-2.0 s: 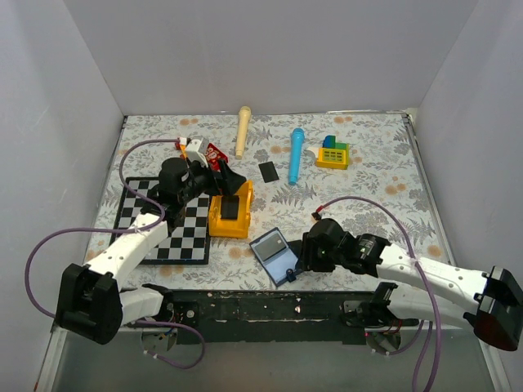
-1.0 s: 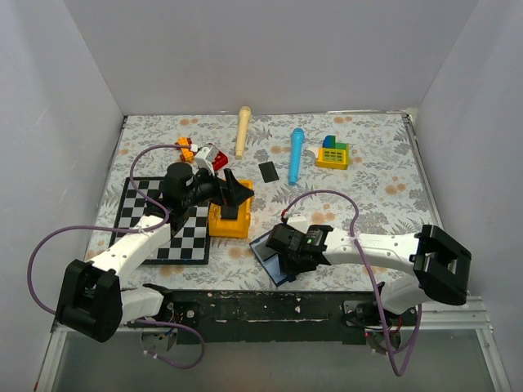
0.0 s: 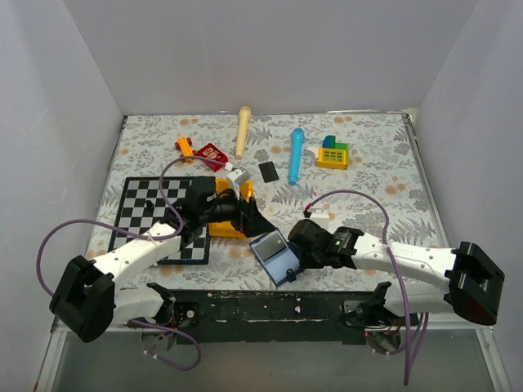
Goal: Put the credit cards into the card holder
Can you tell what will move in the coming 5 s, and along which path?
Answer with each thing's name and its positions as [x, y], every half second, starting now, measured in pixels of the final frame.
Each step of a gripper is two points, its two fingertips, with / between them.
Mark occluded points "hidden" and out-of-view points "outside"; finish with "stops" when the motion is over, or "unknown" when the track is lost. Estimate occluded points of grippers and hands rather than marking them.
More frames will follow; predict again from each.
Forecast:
blue card holder: [276, 256] [281, 257] [277, 254] [270, 249] [270, 249] [270, 249] [270, 249] [270, 249] [270, 249] [275, 247] [278, 244]
robot's left gripper: [262, 216]/[275, 228] [272, 255]/[286, 266] [271, 256]/[287, 265] [245, 217]/[269, 226] [213, 212]/[242, 213] [218, 206]/[249, 204] [251, 224]/[253, 224] [262, 264]/[263, 265] [256, 271]/[257, 272] [267, 268]/[268, 268] [269, 263]/[270, 264]
robot's right gripper: [301, 261]/[305, 261] [302, 245]/[302, 245] [295, 246]/[295, 246] [297, 246]/[297, 246] [300, 244]/[300, 244] [301, 245]/[301, 245] [301, 241]/[301, 241] [297, 240]/[297, 240] [289, 233]/[289, 233] [293, 240]/[293, 240] [305, 249]/[305, 249]

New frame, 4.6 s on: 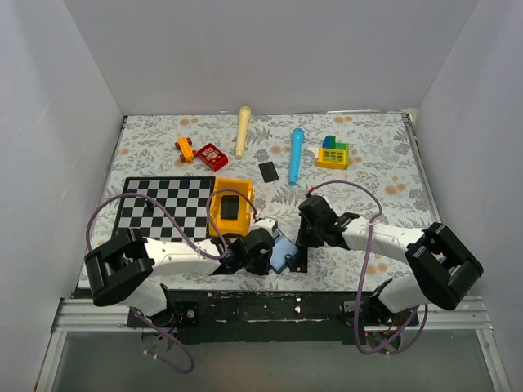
blue card holder: [276, 247] [279, 244] [279, 239] [279, 231] [281, 229] [282, 225] stops
black credit card: [299, 259] [300, 260] [301, 259] [300, 256] [300, 256] [300, 256] [298, 261] [295, 268] [293, 276] stops
robot's left gripper: [269, 267]/[270, 267] [270, 262]/[271, 262] [271, 260]/[272, 261] [268, 247]/[269, 247] [276, 246]/[277, 247] [280, 239]/[281, 239] [272, 241]/[273, 242] [268, 248]/[269, 248] [273, 263]/[274, 263] [266, 240]/[267, 240] [264, 240]/[265, 240]
robot's right gripper: [297, 243]/[297, 243] [307, 249]/[307, 249] [299, 239]/[299, 239] [302, 231]/[302, 231] [309, 236]/[309, 236] [307, 240]/[307, 240] [303, 242]/[303, 242] [300, 254]/[300, 254] [301, 260]/[301, 260] [290, 227]/[306, 230] [290, 234]/[307, 235]

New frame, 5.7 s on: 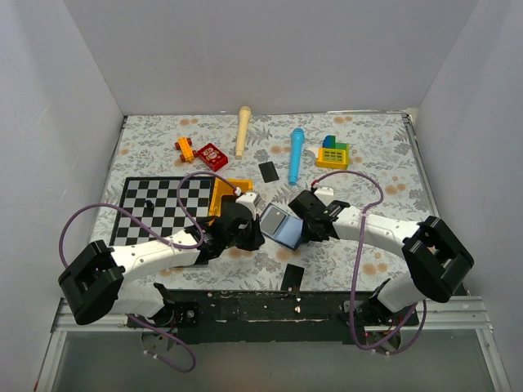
yellow bin: [230, 207] [230, 208] [230, 208] [230, 208] [230, 208] [230, 208] [230, 208] [230, 208] [230, 204] [229, 197] [229, 192]
stack of black cards: [230, 207] [230, 207] [230, 207] [230, 207] [230, 207] [230, 207] [230, 207] [230, 207] [229, 204] [229, 197] [229, 193]
robot's left gripper: [263, 240]/[265, 240] [278, 220]/[278, 220] [279, 228]/[280, 228] [279, 230]/[280, 230] [281, 231]/[282, 231] [281, 231]/[282, 231] [281, 231]/[282, 231] [282, 231]/[283, 231] [271, 220]/[272, 220] [254, 212]/[255, 212] [257, 220]/[258, 220]
robot's right gripper: [311, 236]/[311, 236] [315, 230]/[315, 230] [313, 225]/[315, 224] [307, 215]/[307, 215] [300, 224]/[300, 224] [307, 227]/[307, 227] [305, 232]/[305, 232] [294, 231]/[294, 231] stops

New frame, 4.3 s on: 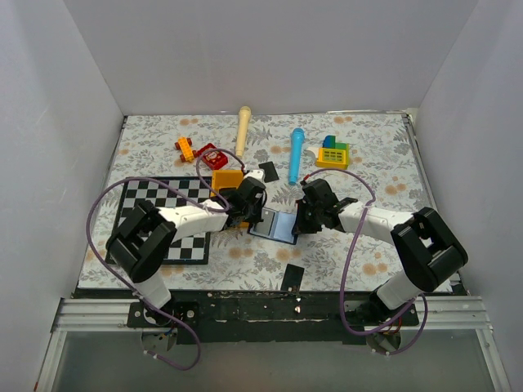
robot's left gripper: [257, 214]/[258, 214] [256, 216]/[257, 216] [258, 225]/[259, 225] [258, 226]/[259, 226] [258, 226]/[259, 226] [258, 226]/[259, 226] [258, 226]/[259, 226] [258, 226]/[259, 226] [258, 226]/[259, 226] [258, 226]/[259, 226] [260, 237]/[261, 237]
robot's right gripper: [294, 231]/[294, 231] [295, 231]/[295, 231] [298, 232]/[298, 232] [296, 234]/[296, 234] [299, 226]/[299, 226] [297, 231]/[297, 231] [289, 229]/[289, 229] [284, 230]/[284, 230] [297, 229]/[297, 229] [284, 230]/[284, 230] [280, 231]/[280, 231]

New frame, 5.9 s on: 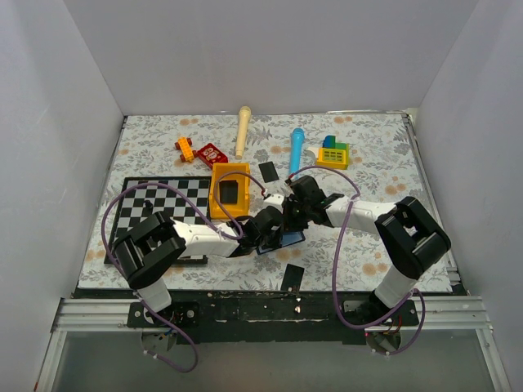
robot's left gripper: [281, 236]/[282, 237] [282, 237]/[283, 237] [280, 238]/[281, 238] [266, 241]/[267, 241] [254, 236]/[255, 236] [250, 245]/[251, 245] [253, 243]/[254, 243] [252, 244]/[253, 244] [247, 237]/[248, 237] [255, 234]/[256, 234] [267, 249]/[268, 249]
robot's right gripper: [278, 231]/[278, 231] [288, 224]/[288, 224] [292, 231]/[292, 231] [290, 230]/[290, 230] [290, 230]/[290, 230] [289, 232]/[289, 232] [281, 232]/[281, 232] [271, 238]/[271, 238] [271, 234]/[271, 234] [287, 234]/[287, 234] [298, 265]/[298, 265]

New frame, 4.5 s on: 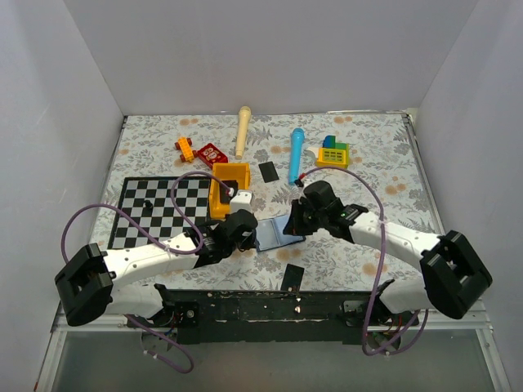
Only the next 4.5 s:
black credit card: [293, 278] [289, 282] [286, 287] stops
robot's left gripper: [253, 233]/[255, 234] [266, 248]/[267, 249] [269, 257]/[270, 258] [276, 275]/[277, 276] [280, 290]/[281, 291] stops
robot's right gripper: [285, 231]/[285, 231] [299, 264]/[299, 264] [298, 266]/[301, 266] [302, 281]/[312, 283] [296, 287]/[302, 289] [291, 292]/[297, 294] [291, 294]/[292, 295] [287, 294]/[292, 295] stops

